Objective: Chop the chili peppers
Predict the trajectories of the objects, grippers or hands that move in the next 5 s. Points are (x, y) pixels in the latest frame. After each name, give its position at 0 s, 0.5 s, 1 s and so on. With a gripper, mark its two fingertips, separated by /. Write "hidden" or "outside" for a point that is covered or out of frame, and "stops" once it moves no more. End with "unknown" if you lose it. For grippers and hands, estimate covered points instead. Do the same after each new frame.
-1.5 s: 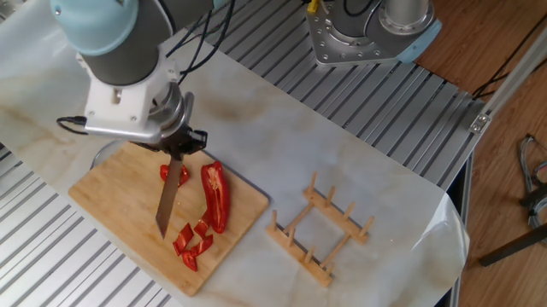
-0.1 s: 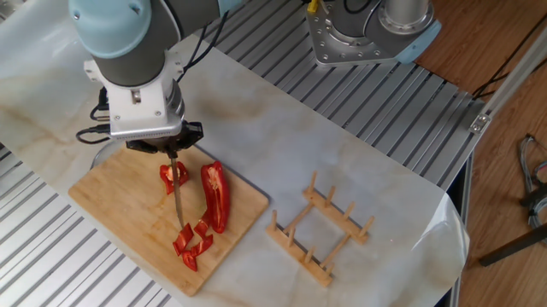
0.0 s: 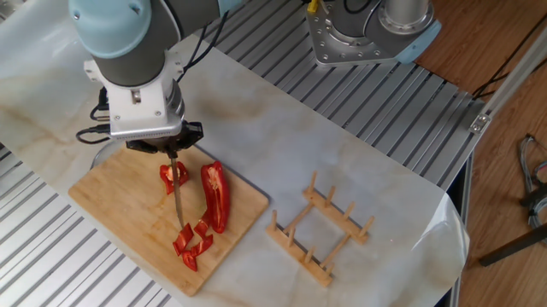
steel cleaver: (174, 165) (174, 169) (174, 172) (172, 173) (170, 173) (169, 173) (172, 172) (173, 172) (174, 173) (172, 175) (170, 177)
gripper: (175, 153)/(174, 153) (175, 157)/(174, 157) (173, 161)/(173, 161) (172, 161)/(171, 162) (166, 163)/(165, 163) (168, 163)/(167, 163) (170, 162)/(169, 162) (171, 160)/(171, 160) (174, 161)/(173, 161) (172, 164)/(171, 164) (171, 166)/(171, 166)

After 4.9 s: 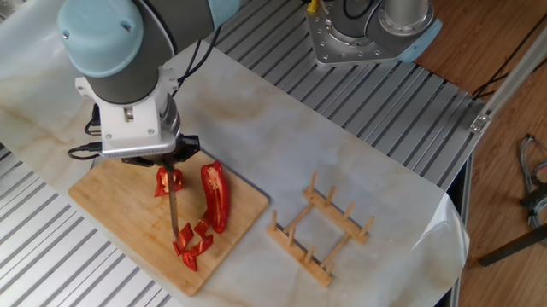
steel cleaver: (170, 177) (170, 178) (170, 179) (170, 180) (169, 180) (168, 180) (167, 181) (164, 182) (159, 184) (153, 187) (152, 189)
red pepper stem-end piece: (169, 181) (169, 181) (169, 182) (168, 182) (166, 182) (166, 181) (164, 180) (162, 180) (159, 181) (156, 182) (156, 184)
gripper: (171, 166)/(171, 166) (171, 167)/(171, 168) (172, 169)/(171, 169) (170, 169)/(170, 169) (169, 169)/(168, 169) (170, 169)/(169, 169) (170, 168)/(169, 168) (166, 168)/(165, 168) (162, 169)/(161, 169) (160, 169)/(160, 169) (164, 175)/(163, 175)

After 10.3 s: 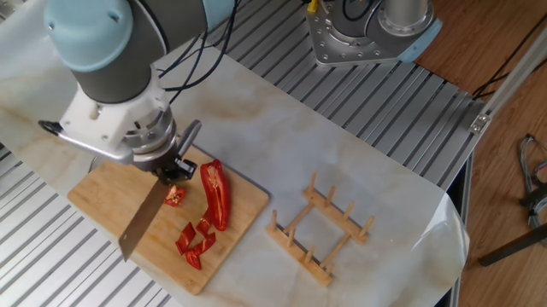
steel cleaver: (156, 194) (150, 187) (143, 186) (144, 184) (145, 182) (147, 181) (150, 180) (153, 180) (151, 181) (146, 181) (143, 184)
gripper: (170, 180)/(169, 180) (165, 172)/(164, 172) (162, 173)/(161, 173) (161, 174)/(160, 174) (166, 172)/(166, 172) (168, 170)/(167, 170) (169, 169)/(169, 169) (173, 168)/(173, 168) (172, 170)/(171, 170) (166, 171)/(166, 171) (163, 174)/(163, 174)

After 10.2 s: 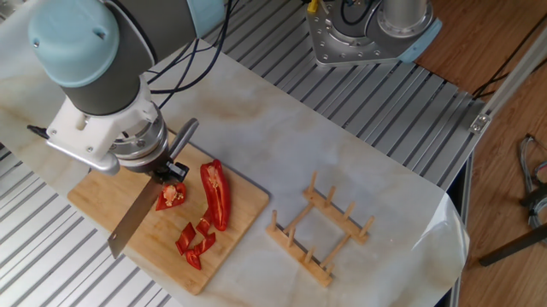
red pepper stem-end piece: (170, 195) (170, 194) (170, 194) (169, 194) (168, 194) (166, 196) (165, 201) (166, 205) (168, 207) stops

